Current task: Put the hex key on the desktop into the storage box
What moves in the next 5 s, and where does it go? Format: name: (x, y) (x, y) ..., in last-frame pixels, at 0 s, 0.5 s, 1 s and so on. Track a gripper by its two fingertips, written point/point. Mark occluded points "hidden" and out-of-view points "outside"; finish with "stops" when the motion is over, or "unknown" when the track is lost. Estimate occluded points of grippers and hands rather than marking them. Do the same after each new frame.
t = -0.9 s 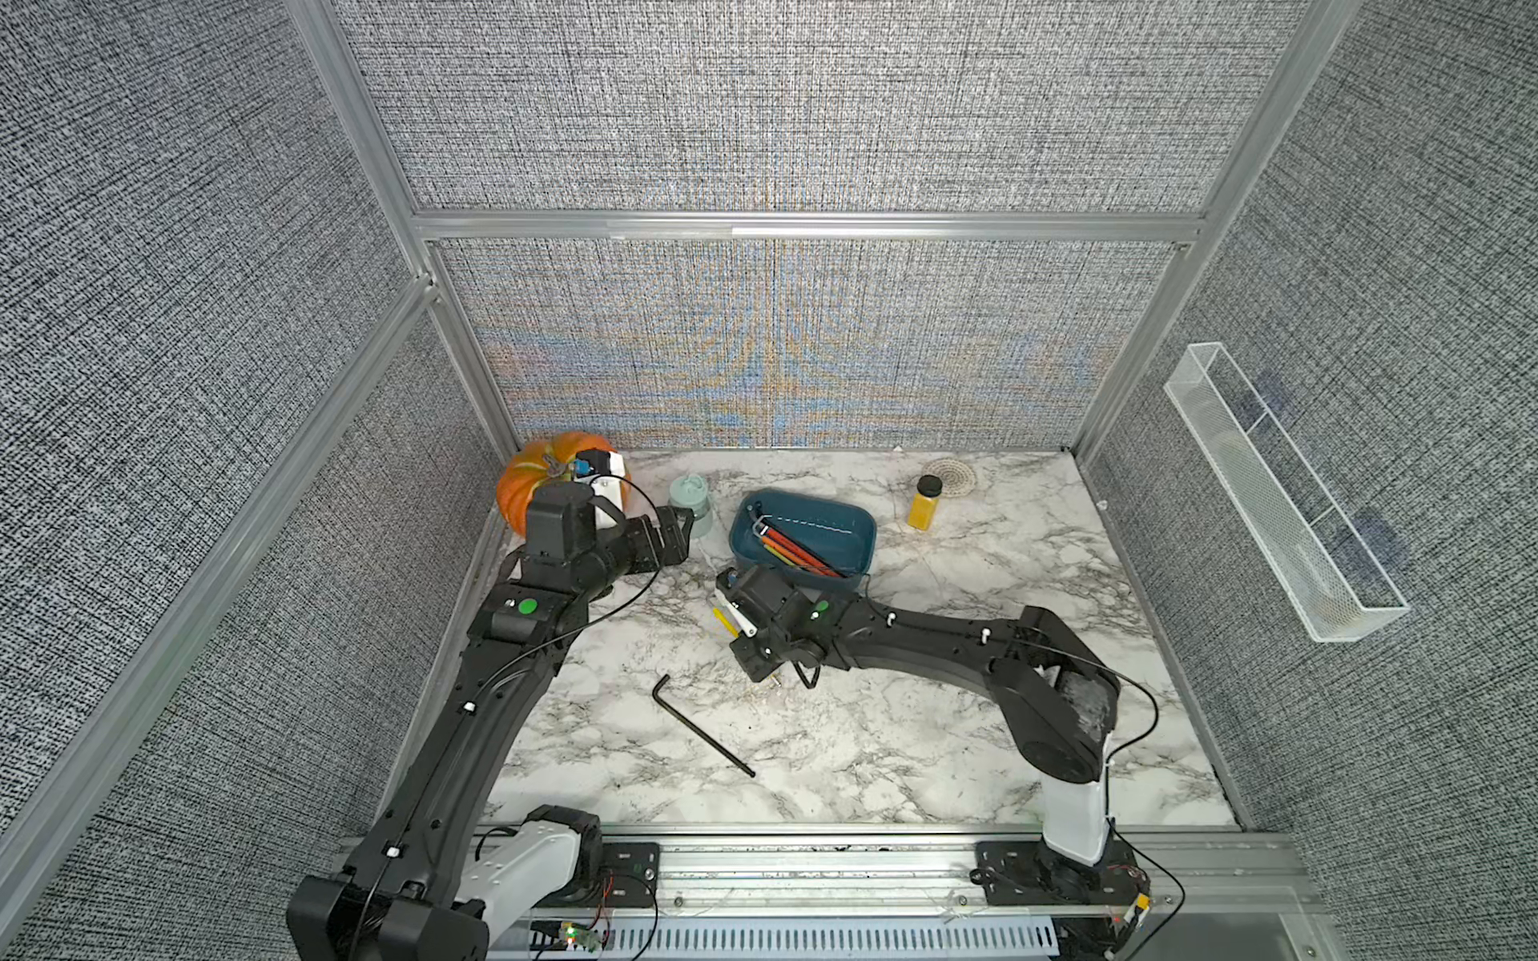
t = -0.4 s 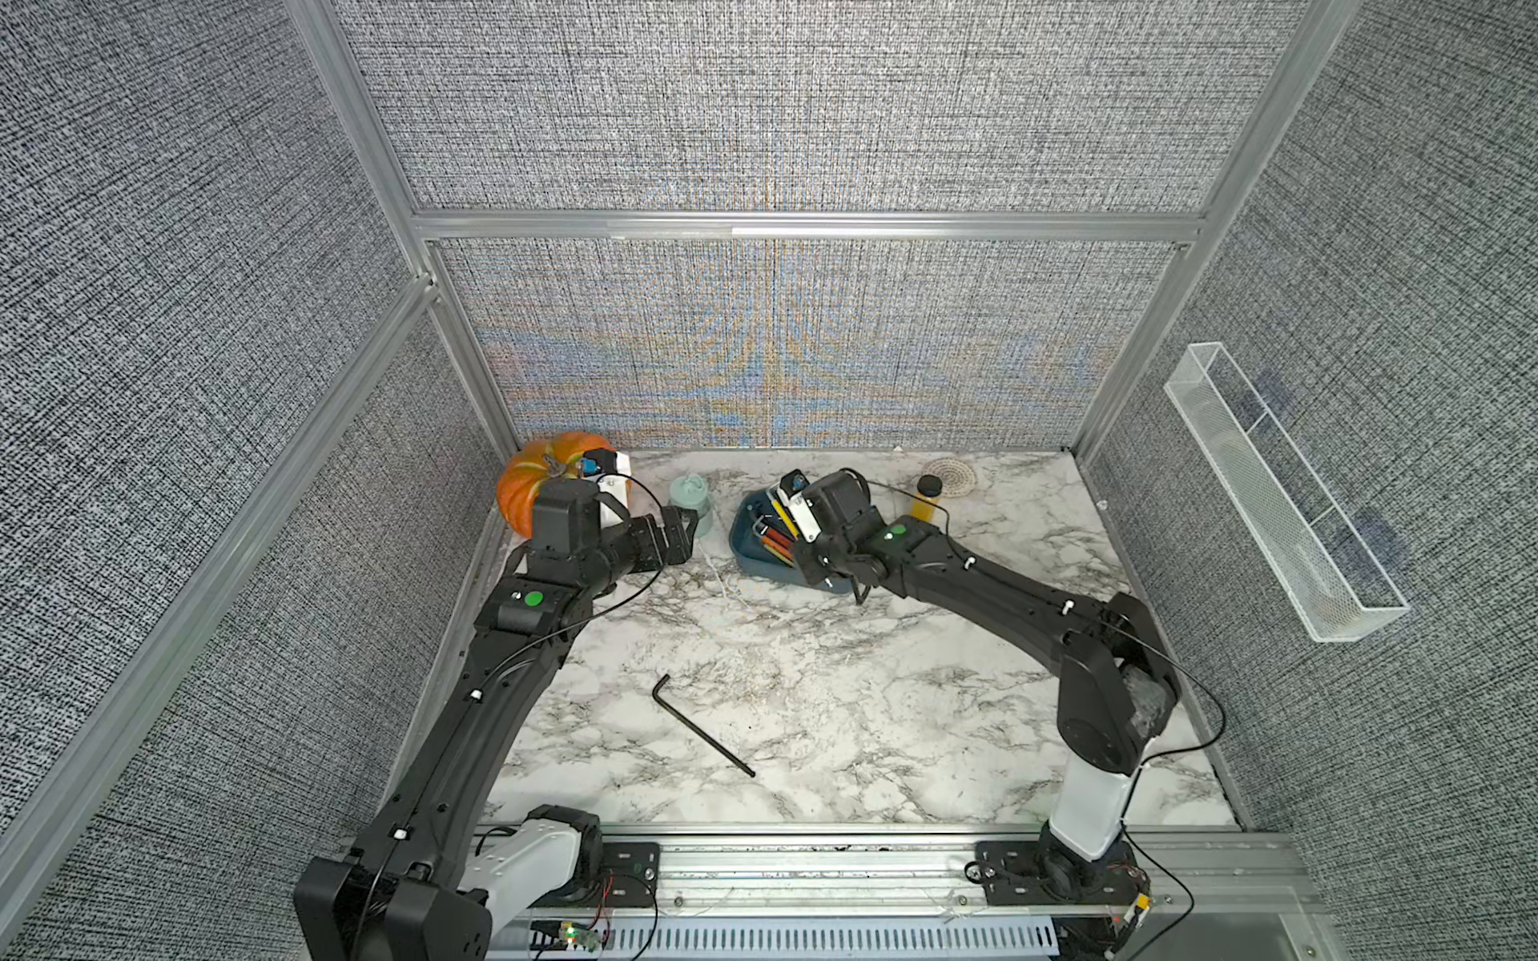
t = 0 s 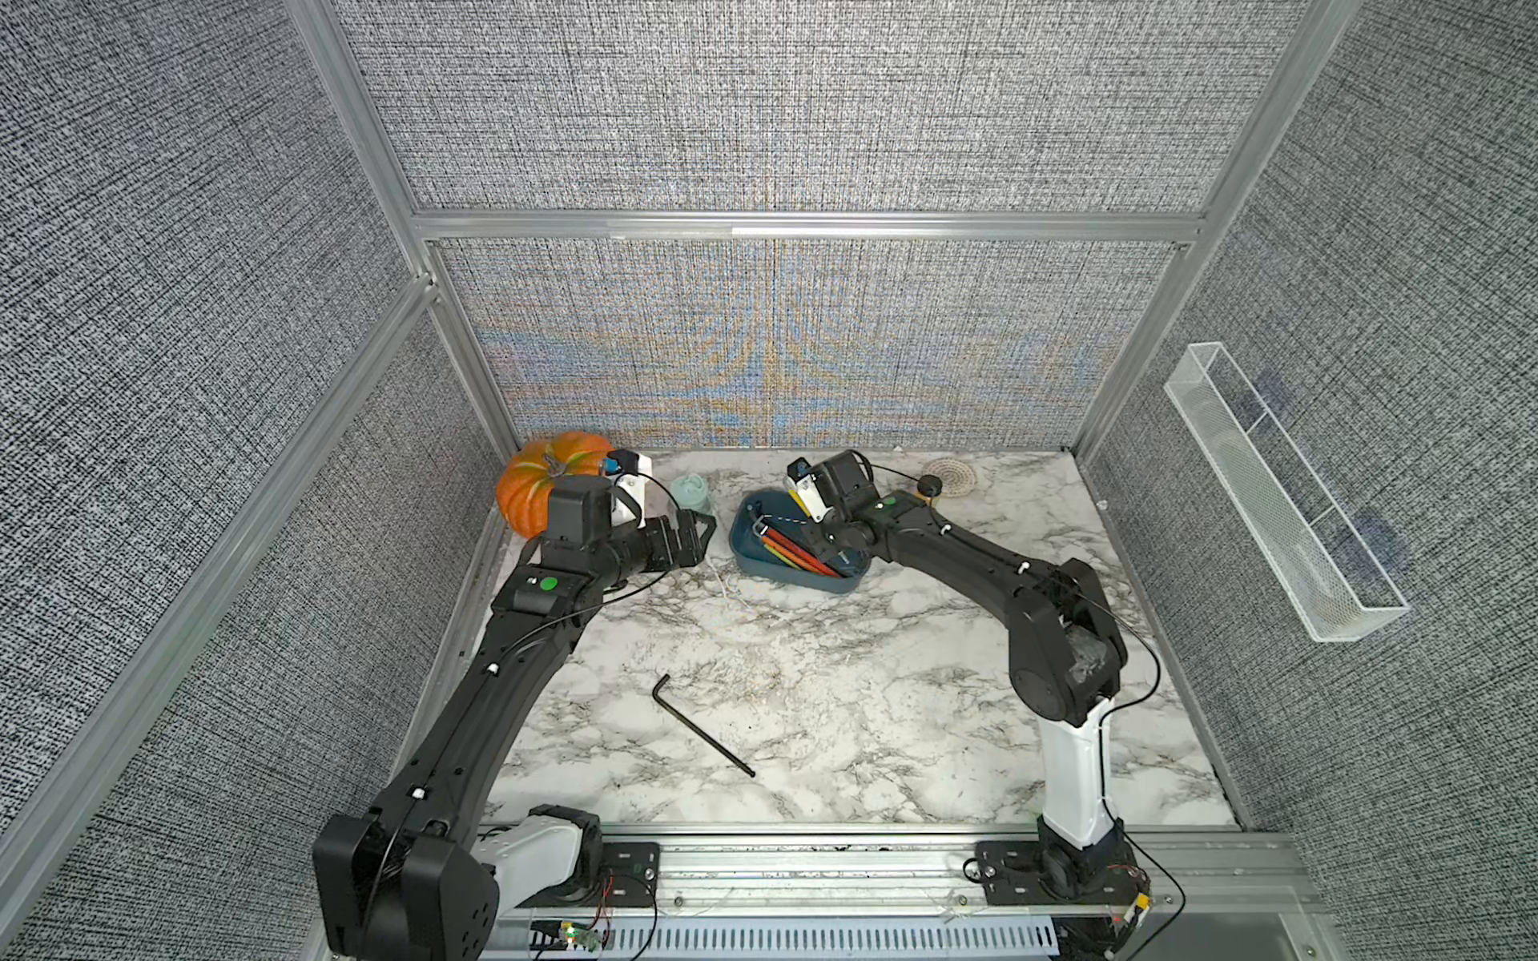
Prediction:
yellow hex key: (805, 509) (793, 526) (789, 539) (786, 550) hidden hidden (786, 550) stops
black hex key: (702, 726) (702, 726) (702, 726) (702, 726) (702, 726) (702, 726) (702, 726) (702, 726) (704, 725) (727, 691) (773, 607)
robot's left gripper: (660, 528)/(714, 523) (691, 532)/(738, 529) (696, 537)/(742, 531) (698, 535)/(745, 529) (684, 520)/(734, 516) (661, 523)/(716, 517) (655, 523)/(711, 515) (660, 525)/(714, 516) (663, 524)/(717, 516) (667, 516)/(720, 507) (677, 511)/(726, 502)
robot's right gripper: (817, 528)/(820, 525) (805, 541)/(808, 538) (799, 552)/(802, 549) (788, 556)/(807, 540) (775, 552)/(802, 528) (716, 666)/(739, 636) (686, 735)/(702, 709) (691, 743)/(703, 723) (697, 733)/(698, 732) (721, 703)/(724, 699) (780, 620)/(783, 617)

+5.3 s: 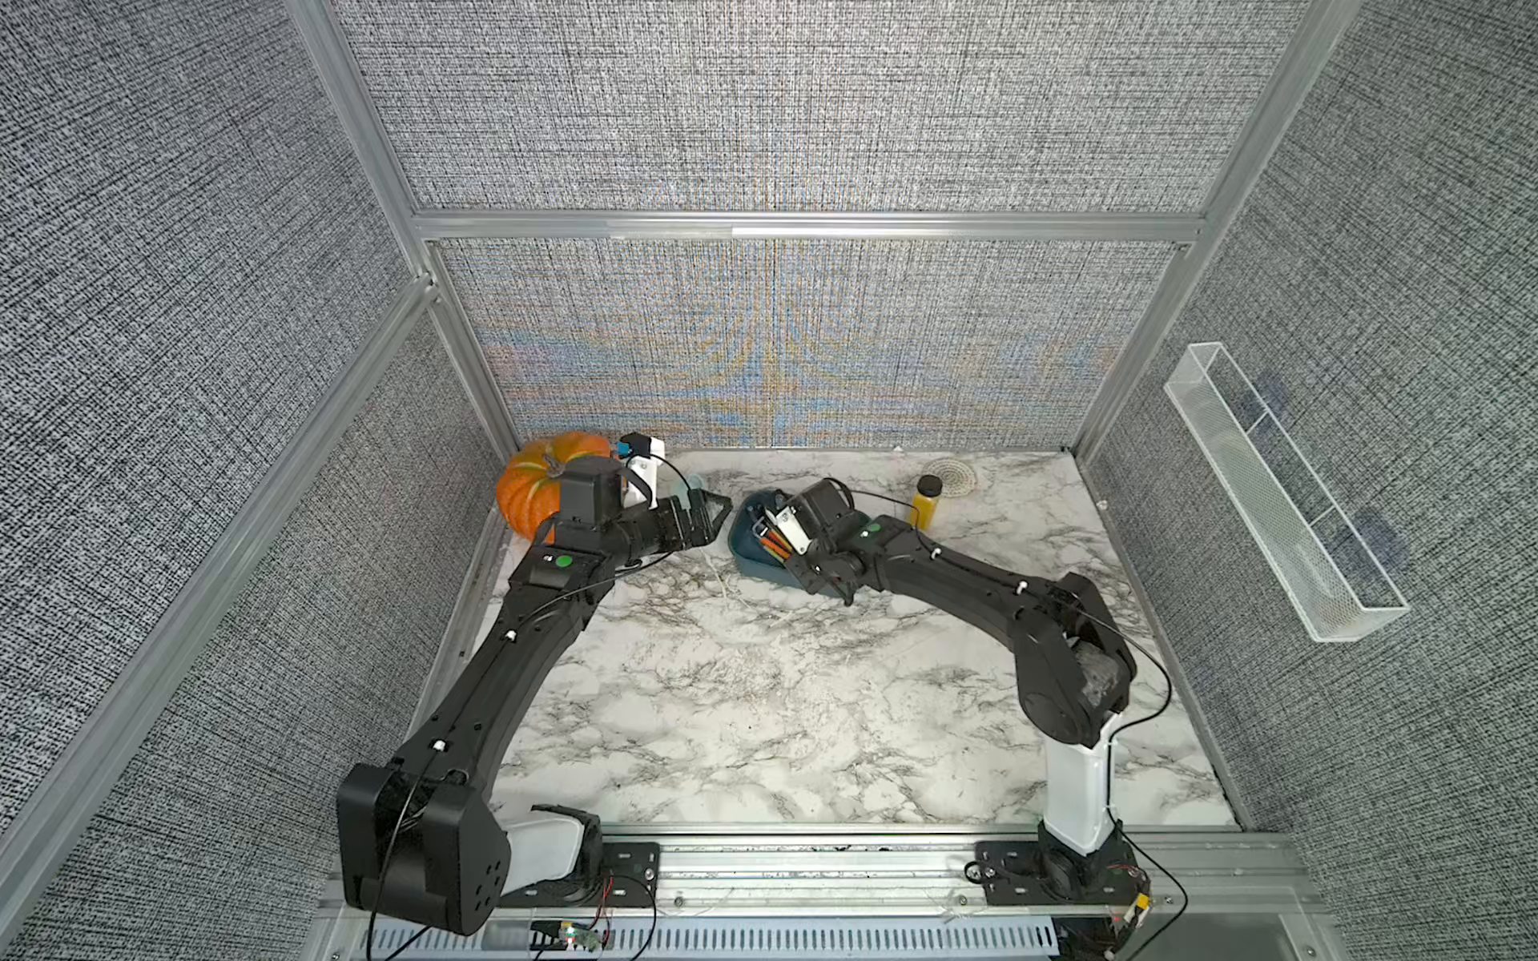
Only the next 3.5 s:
robot's left gripper: (680, 512)/(729, 504) (682, 515)/(731, 506) (684, 517)/(732, 509) (684, 517)/(732, 509) (650, 510)/(707, 504) (567, 558)/(632, 551) (551, 586)/(614, 575) (539, 588)/(601, 573)
robot's right gripper: (802, 557)/(805, 554) (795, 523)/(797, 521) (798, 549)/(801, 547) (788, 557)/(810, 534) (782, 514)/(826, 477) (921, 509)/(986, 499) (1004, 560)/(1067, 570) (985, 578)/(1045, 583)

